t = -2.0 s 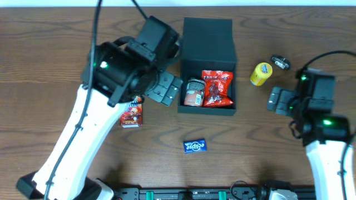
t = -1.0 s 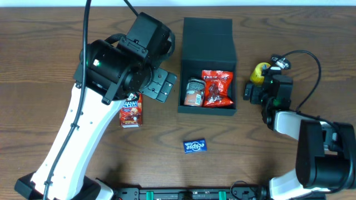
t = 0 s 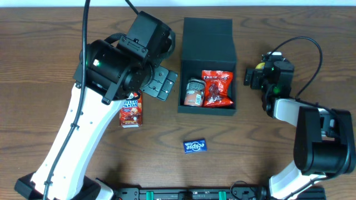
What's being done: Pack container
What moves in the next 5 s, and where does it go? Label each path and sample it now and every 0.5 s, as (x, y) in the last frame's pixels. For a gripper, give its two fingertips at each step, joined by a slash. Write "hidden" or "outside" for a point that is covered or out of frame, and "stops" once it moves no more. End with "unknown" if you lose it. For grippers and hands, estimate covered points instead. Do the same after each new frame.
yellow candy bottle: (261, 74) (261, 73) (262, 72) (263, 67) (264, 63) (249, 60) (227, 66) (205, 72) (199, 72) (198, 70) (196, 71)
robot's left gripper: (133, 66)/(164, 82) (133, 66)/(164, 82) (133, 66)/(164, 82) (132, 67)/(164, 83) (131, 70)/(162, 86) (85, 77)/(126, 85) (86, 77)/(126, 85) (86, 77)/(126, 85) (88, 77)/(128, 86) stops
robot's right gripper: (248, 69)/(273, 70) (253, 70)/(267, 71) (254, 70)/(267, 71) (256, 74)/(269, 76) (262, 69)/(279, 70) (227, 63)/(239, 49) (204, 70)/(208, 57) (199, 82)/(200, 69) (205, 78)/(205, 65) (200, 76)/(199, 63) (199, 79)/(199, 66)

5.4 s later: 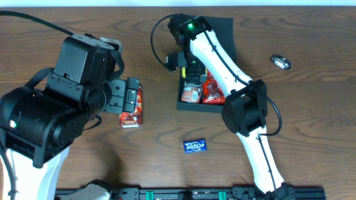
robot's left gripper: (90, 79)/(130, 86) (90, 79)/(130, 86) (75, 90)/(117, 97) (94, 111)/(128, 114) (105, 104)/(134, 104) (117, 105)/(142, 105) (120, 107)/(144, 108) (120, 108)/(145, 109) (123, 108)/(141, 109) (126, 108)/(139, 108) (128, 108)/(136, 108)
robot's right gripper: (199, 84)/(199, 60) (196, 74)/(199, 48) (227, 58)/(249, 27) (259, 91)/(298, 65) (249, 114)/(284, 107) (244, 122)/(276, 120) (245, 122)/(277, 120) (245, 122)/(277, 120) (245, 122)/(277, 120) (245, 122)/(277, 120) (250, 118)/(283, 119)

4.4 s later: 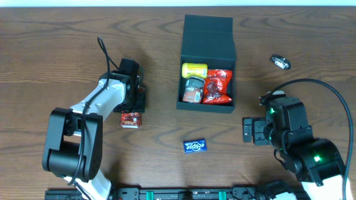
red Hello Panda box: (132, 108) (132, 107) (144, 90) (173, 83) (214, 82) (223, 83) stops
robot's left gripper: (125, 108)/(140, 108) (128, 108)/(137, 108) (130, 93)/(139, 93) (181, 74)/(189, 76) (213, 78)/(220, 79) (216, 84)/(222, 84) (214, 84)/(225, 85) (205, 85)/(229, 86) (187, 64)/(215, 69) (89, 35)/(131, 30) (82, 42)/(124, 41)
robot's right gripper: (245, 122)/(277, 120) (249, 119)/(281, 119) (262, 114)/(295, 121) (278, 115)/(310, 128) (278, 115)/(309, 129) (276, 115)/(308, 128) (276, 115)/(307, 128) (276, 114)/(307, 127) (261, 111)/(292, 115) (226, 109)/(247, 99) (211, 103)/(219, 97)

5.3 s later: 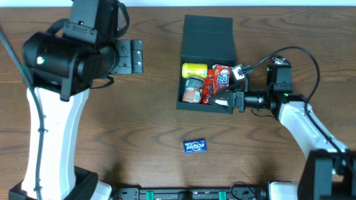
robot's left gripper: (97, 56)/(135, 57) (102, 59)/(139, 60) (102, 59)/(139, 60) (102, 59)/(139, 60) (102, 59)/(138, 60) (102, 59)/(139, 60) (104, 59)/(140, 60) (104, 59)/(140, 61) (104, 59)/(140, 61) (101, 60)/(138, 64) (160, 102)/(182, 125)
robot's right gripper: (210, 99)/(217, 94) (209, 99)/(214, 95) (216, 83)/(221, 78) (212, 81)/(218, 83) (213, 80)/(216, 83) (218, 69)/(224, 64) (213, 61)/(220, 63) (208, 63)/(214, 67) (208, 62)/(213, 66) (224, 68)/(239, 65) (260, 97)/(293, 97)

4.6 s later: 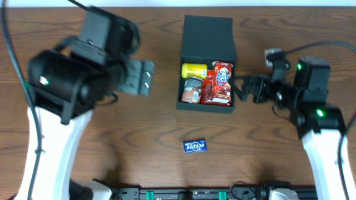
robot's left gripper: (108, 65)/(145, 73) (169, 109)/(188, 132) (185, 130)/(197, 154) (186, 139)/(195, 162) (195, 141)/(202, 165) (194, 141)/(202, 164) (197, 146)/(200, 157) (199, 148)/(201, 153) (203, 140)/(206, 146) (205, 91)/(211, 94) (200, 75)/(207, 76)
robot's right gripper: (230, 79)/(251, 78) (266, 104)/(300, 105) (270, 105)/(304, 109) stops

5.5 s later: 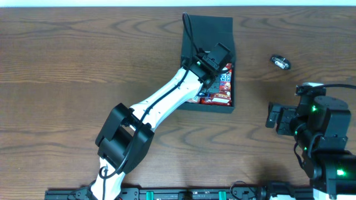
robot's left gripper: (201, 84)/(208, 85) (195, 85)/(217, 87) (179, 70)/(208, 74) (144, 75)/(177, 82) (139, 81)/(172, 89) (142, 77)/(175, 84) stops
robot's right gripper: (271, 104)/(306, 108) (271, 104)/(306, 108) (275, 98)/(309, 103) (281, 78)/(312, 71) (285, 73)/(309, 65) (272, 66)/(293, 54) (271, 67)/(291, 56) (270, 67)/(290, 56) (269, 68)/(289, 58) (274, 69)/(289, 61) (277, 68)/(289, 63)

